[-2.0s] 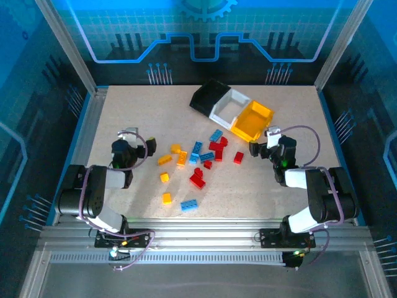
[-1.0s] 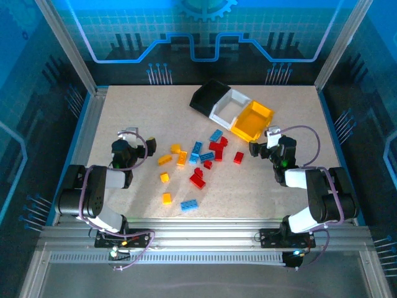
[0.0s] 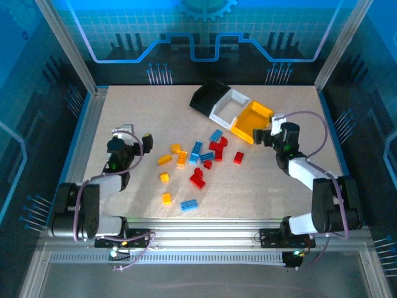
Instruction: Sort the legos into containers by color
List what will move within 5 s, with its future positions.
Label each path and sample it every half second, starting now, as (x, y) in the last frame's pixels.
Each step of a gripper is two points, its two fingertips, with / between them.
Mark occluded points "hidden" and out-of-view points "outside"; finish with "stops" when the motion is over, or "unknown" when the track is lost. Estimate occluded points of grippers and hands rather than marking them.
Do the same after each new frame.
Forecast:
red rectangular lego brick: (239, 158) (239, 158) (239, 158) (239, 158) (239, 158) (239, 158) (239, 158) (239, 158) (241, 154) (245, 134) (249, 125)
robot's left gripper: (126, 134)/(147, 134) (109, 127)/(130, 118) (134, 145)/(154, 137) (149, 156)/(168, 149) (148, 163)/(168, 156) (147, 164)/(167, 157) (147, 164)/(167, 158) (148, 164)/(167, 158) (148, 165)/(167, 158) (152, 163)/(170, 154) (153, 162)/(171, 153)
robot's right gripper: (258, 129)/(279, 127) (269, 122)/(288, 131) (250, 140)/(269, 146) (235, 157)/(251, 159) (232, 156)/(245, 158) (232, 156)/(245, 157) (233, 155)/(245, 157) (235, 158)/(245, 159) (237, 159)/(244, 160) (240, 137)/(247, 138) (247, 124)/(253, 126)

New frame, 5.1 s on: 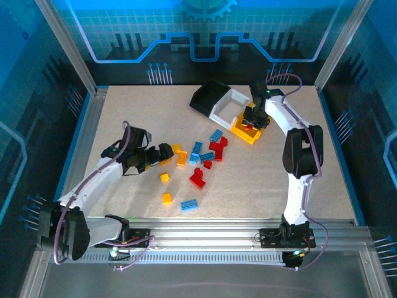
small red lego brick: (224, 142) (224, 142) (224, 142) (224, 142) (224, 142) (224, 142) (226, 142) (228, 139) (231, 131) (242, 128) (253, 126)
robot's right gripper: (246, 125)/(252, 127) (243, 125)/(251, 129) (233, 126)/(243, 128) (218, 150)/(231, 149) (218, 143)/(232, 144) (219, 141)/(231, 142) (221, 142)/(231, 143) (223, 142)/(229, 143) (228, 131)/(234, 132) (249, 125)/(257, 128) (247, 124)/(258, 128)

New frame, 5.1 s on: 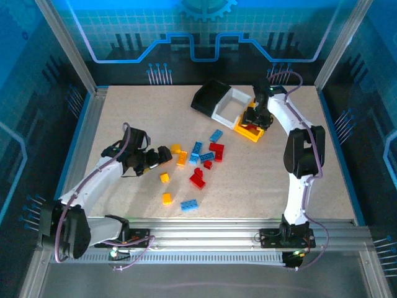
long yellow lego brick: (165, 160) (165, 160) (165, 160) (165, 160) (169, 151) (175, 136) (186, 120) (209, 102) (210, 97) (205, 103) (203, 103)
robot's left gripper: (151, 167)/(169, 158) (150, 164)/(168, 160) (155, 162)/(168, 163) (157, 163)/(168, 164) (159, 161)/(167, 162) (160, 162)/(164, 163) (188, 118)/(191, 116) (210, 100)/(212, 97) (211, 96)/(214, 91) (207, 103)/(212, 96) (175, 128)/(187, 123)
robot's right gripper: (245, 125)/(257, 129) (215, 142)/(227, 143) (215, 143)/(227, 144) (215, 144)/(228, 145) (216, 144)/(228, 145) (216, 145)/(228, 146) (227, 147)/(239, 149) (229, 150)/(241, 153) (231, 147)/(243, 150) (232, 147)/(243, 151) (223, 156)/(236, 158)

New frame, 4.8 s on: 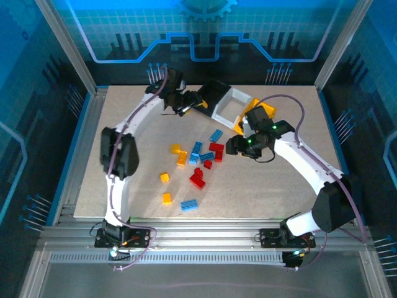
small yellow lego brick: (164, 178) (164, 178) (164, 178) (164, 178) (165, 178) (168, 170) (200, 110) (212, 100) stops
robot's left gripper: (190, 111)/(200, 104) (155, 171)/(170, 168) (155, 181)/(169, 179) (160, 177)/(173, 175) (161, 177)/(170, 175) (165, 169)/(171, 167) (197, 109)/(202, 105) (210, 99)/(213, 95) (209, 99)/(214, 92) (194, 106)/(202, 99) (171, 156)/(184, 154)
robot's right gripper: (228, 152)/(240, 154) (216, 163)/(229, 164) (212, 169)/(225, 169) (213, 171)/(226, 171) (211, 169)/(224, 169) (211, 165)/(224, 165) (237, 154)/(250, 159) (236, 155)/(248, 160) (233, 152)/(246, 157) (229, 155)/(242, 159) (224, 161)/(237, 164)

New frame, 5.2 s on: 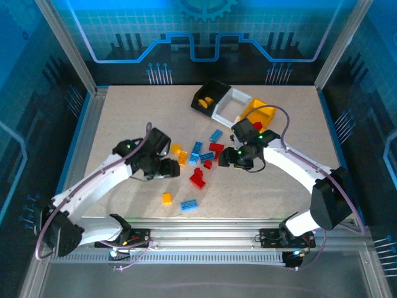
square yellow lego brick: (167, 199) hidden (167, 199) (167, 199) (168, 199) (174, 174) (193, 128) (209, 105) (215, 103) stops
robot's left gripper: (162, 175)/(176, 173) (155, 203)/(170, 201) (160, 200)/(174, 199) (162, 195)/(175, 194) (164, 195)/(173, 195) (169, 182)/(177, 181) (189, 119)/(195, 115) (204, 102)/(207, 95) (203, 106)/(207, 97) (185, 121)/(192, 113) (155, 163)/(165, 154)
robot's right gripper: (221, 164)/(235, 166) (216, 173)/(229, 174) (216, 177)/(229, 177) (215, 178)/(230, 172) (215, 180)/(230, 173) (217, 176)/(232, 171) (224, 162)/(240, 160) (225, 156)/(241, 155) (224, 156)/(240, 156) (204, 190)/(210, 172) (200, 217)/(192, 199)

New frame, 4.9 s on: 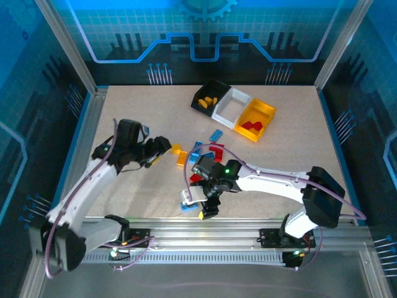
large blue lego brick: (189, 205) (189, 205) (189, 204) (191, 188) (199, 152) (212, 132) (226, 115) hidden hidden hidden hidden
robot's left gripper: (160, 157)/(170, 148) (144, 181)/(156, 171) (145, 184)/(157, 174) (146, 184)/(159, 174) (148, 178)/(159, 166) (156, 167)/(167, 156) (165, 164)/(181, 156) (162, 161)/(178, 154) (159, 160)/(174, 152) (153, 164)/(169, 155) (148, 168)/(163, 159)
robot's right gripper: (201, 215)/(194, 196) (193, 215)/(186, 198) (190, 211)/(187, 194) (189, 203)/(188, 197) (196, 163)/(197, 158) (218, 100)/(223, 100) (226, 103)/(231, 105) (225, 104)/(234, 108) (194, 127)/(206, 128) (189, 138)/(206, 142) (194, 147)/(207, 150)

